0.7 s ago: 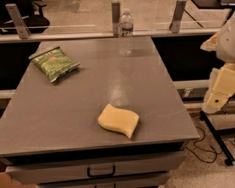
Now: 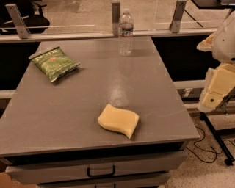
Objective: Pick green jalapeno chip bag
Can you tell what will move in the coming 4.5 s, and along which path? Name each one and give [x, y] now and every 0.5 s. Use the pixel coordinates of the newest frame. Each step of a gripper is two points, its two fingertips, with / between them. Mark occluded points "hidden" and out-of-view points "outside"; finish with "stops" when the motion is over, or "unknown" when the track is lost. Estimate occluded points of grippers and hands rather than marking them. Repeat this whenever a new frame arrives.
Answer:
robot gripper: [204, 109]/[198, 47] [161, 106]/[157, 50] [119, 103]/[115, 53] [110, 99]/[109, 50] [102, 94]/[103, 47] [81, 83]/[87, 39] [63, 78]/[72, 40] [55, 79]/[67, 46] [52, 77]/[64, 53] [53, 71]/[61, 59]

